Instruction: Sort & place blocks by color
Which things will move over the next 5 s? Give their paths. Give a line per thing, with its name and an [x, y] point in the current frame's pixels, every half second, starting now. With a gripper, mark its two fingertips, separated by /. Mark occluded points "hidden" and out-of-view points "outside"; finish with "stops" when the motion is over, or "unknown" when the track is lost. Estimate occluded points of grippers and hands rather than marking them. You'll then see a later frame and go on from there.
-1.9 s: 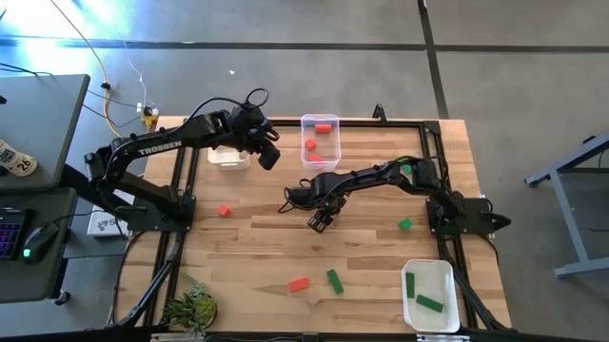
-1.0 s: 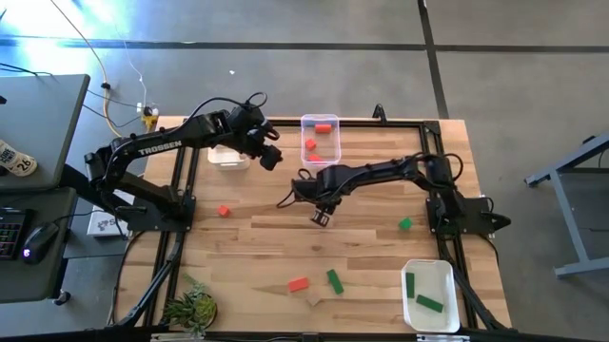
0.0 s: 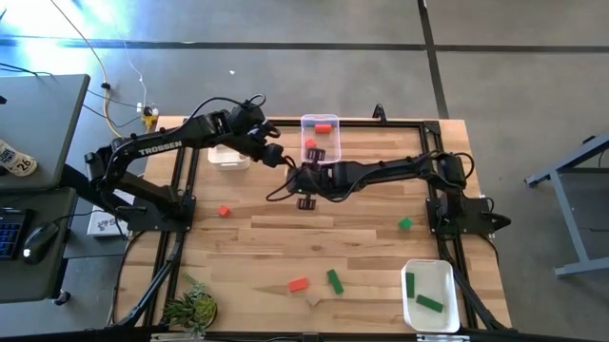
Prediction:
robot's left gripper: [278, 160]/[286, 163] [281, 156]/[288, 159] [284, 154]/[290, 157] [286, 152]/[288, 153] [286, 152]/[287, 153] [271, 146]/[273, 147] [235, 141]/[237, 142] [226, 153]/[228, 154] [226, 149]/[231, 153] [230, 153]/[237, 158] [237, 147]/[244, 152]
robot's right gripper: [299, 176]/[300, 171] [289, 161]/[291, 154] [289, 158]/[291, 152] [289, 158]/[292, 152] [289, 159]/[293, 150] [292, 163]/[297, 149] [294, 161]/[300, 147] [293, 161]/[300, 149] [310, 172]/[317, 160] [326, 180]/[334, 168] [351, 173]/[358, 160]

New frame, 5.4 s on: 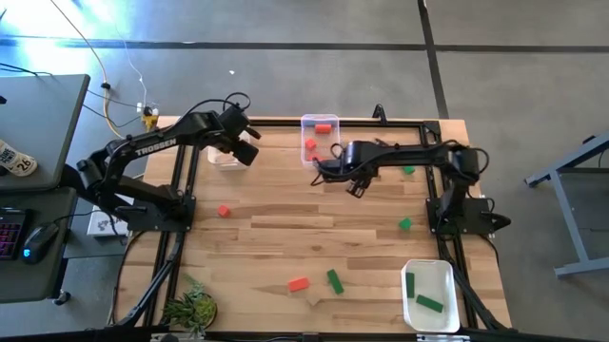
long green block: [407, 166] [407, 166] [407, 166] [407, 166] [407, 166] [407, 166] [409, 165] [399, 169] [392, 172] hidden hidden
robot's left gripper: [236, 145]/[243, 150] [241, 142]/[249, 147] [245, 139]/[252, 144] [249, 135]/[255, 140] [249, 135]/[255, 140] [249, 134]/[256, 139] [248, 133]/[255, 138] [248, 133]/[255, 138] [248, 133]/[255, 138] [251, 136]/[257, 141] [262, 154]/[268, 160]
robot's right gripper: [369, 173]/[376, 161] [388, 168]/[399, 160] [394, 157]/[405, 150] [397, 160]/[408, 153] [401, 167]/[412, 160] [403, 168]/[413, 162] [407, 167]/[410, 164] [396, 165]/[400, 163] [391, 188]/[396, 187] [405, 236]/[410, 234] [422, 292]/[428, 290]

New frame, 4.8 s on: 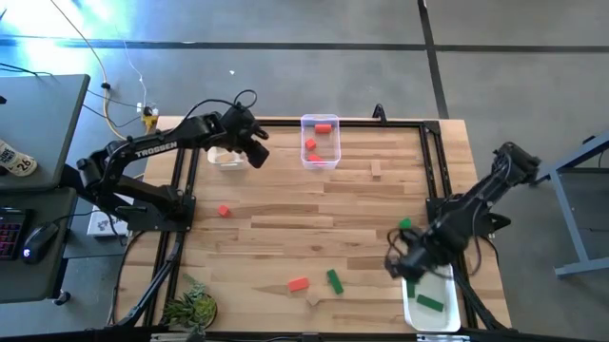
robot's left gripper: [257, 145]/[263, 150] [269, 174]/[274, 179] [270, 216]/[275, 223] [277, 253]/[279, 262] [285, 261]/[286, 272] [291, 266]/[294, 278] [295, 273]/[296, 286] [295, 274]/[296, 288] [299, 282]/[300, 295] [300, 270]/[301, 283] [300, 266]/[301, 274]
robot's right gripper: [409, 272]/[414, 270] [428, 299]/[435, 297] [417, 297]/[428, 288] [406, 291]/[417, 284] [398, 282]/[409, 275] [395, 271]/[407, 264] [394, 269]/[406, 262] stops

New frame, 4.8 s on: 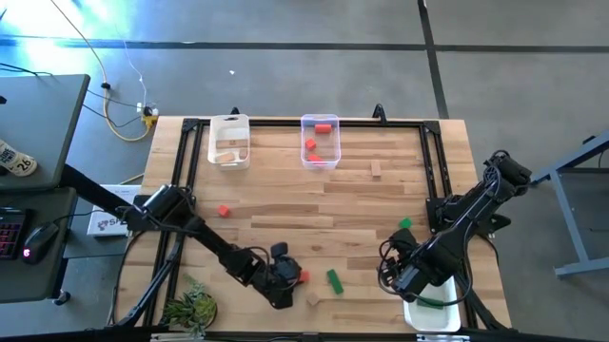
long red block: [300, 277] [302, 274] [306, 241] [309, 190] [309, 151] [307, 134] [308, 139] [312, 138] [314, 133] [321, 146] [326, 158]
robot's left gripper: [301, 265]/[302, 277] [301, 268]/[301, 275] [308, 238]/[309, 244] [314, 184]/[316, 189] [310, 143]/[312, 148] [306, 134]/[309, 138] [307, 137]/[311, 141] [312, 137]/[315, 142] [314, 133]/[317, 137] [315, 133]/[319, 138] [311, 124]/[316, 130]
robot's right gripper: [391, 266]/[404, 260] [387, 261]/[399, 255] [376, 245]/[388, 239] [362, 221]/[374, 217] [346, 202]/[359, 199] [340, 175]/[352, 171] [336, 156]/[347, 153] [338, 155]/[348, 151] [339, 159]/[349, 155] [338, 159]/[349, 155] [355, 176]/[366, 171]

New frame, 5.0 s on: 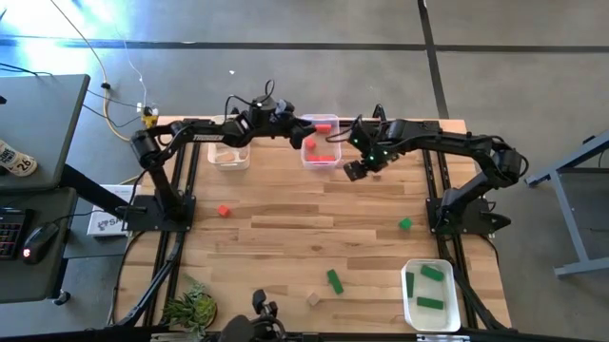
robot's left gripper: [311, 124]/[316, 130] [307, 126]/[311, 133] [305, 144]/[308, 152] [306, 148]/[309, 157] [305, 143]/[309, 151] [304, 143]/[309, 151] [304, 143]/[309, 151] [305, 143]/[309, 151] [309, 153]/[312, 163] [315, 175]/[316, 187] [317, 193]/[317, 205]
robot's right gripper: [355, 176]/[366, 171] [377, 195]/[387, 187] [402, 208]/[412, 199] [423, 219]/[433, 210] [409, 221]/[421, 215] [403, 225]/[415, 218] [401, 227]/[413, 220] [401, 229]/[406, 225] [391, 237]/[397, 234] [407, 255]/[414, 252] [416, 283]/[423, 280]

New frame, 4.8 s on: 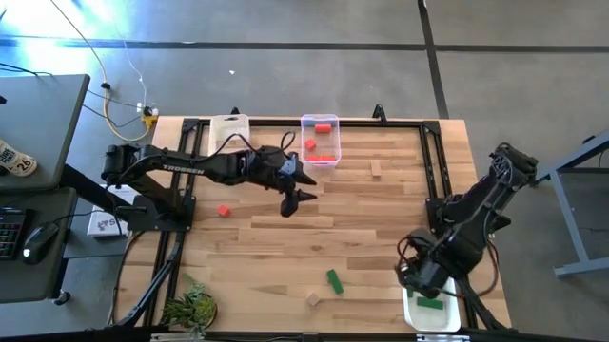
robot's left gripper: [316, 185]/[317, 197] [316, 210]/[316, 223] [307, 235]/[306, 248] [292, 213]/[296, 225] [283, 161]/[290, 171] [274, 144]/[282, 152] stops
robot's right gripper: [415, 269]/[421, 266] [423, 298]/[430, 295] [424, 299]/[433, 293] [421, 295]/[434, 288] [396, 259]/[409, 254] [377, 213]/[390, 211] [367, 171]/[379, 168] [370, 158]/[381, 156] [369, 171]/[380, 167] [370, 177]/[381, 173] [372, 177]/[377, 175]

